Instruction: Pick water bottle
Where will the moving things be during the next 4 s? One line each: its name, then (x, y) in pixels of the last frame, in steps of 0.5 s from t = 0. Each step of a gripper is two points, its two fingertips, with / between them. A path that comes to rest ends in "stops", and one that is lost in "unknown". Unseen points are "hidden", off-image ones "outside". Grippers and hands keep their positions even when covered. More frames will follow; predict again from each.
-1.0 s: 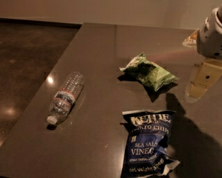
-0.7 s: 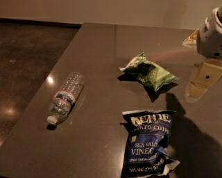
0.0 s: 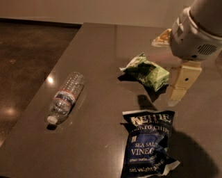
clear plastic water bottle: (66, 98) (66, 98) (66, 98) (66, 98) (66, 98) (66, 98) (67, 97) (66, 93) (60, 83)
robot gripper: (172, 104)/(153, 44) (141, 107)/(116, 50) (108, 110)/(79, 58) (90, 115)/(60, 71) (81, 118)/(52, 78) (75, 117)/(49, 83) (73, 112)/(55, 88) (70, 104)/(58, 89) (64, 92)/(52, 79)

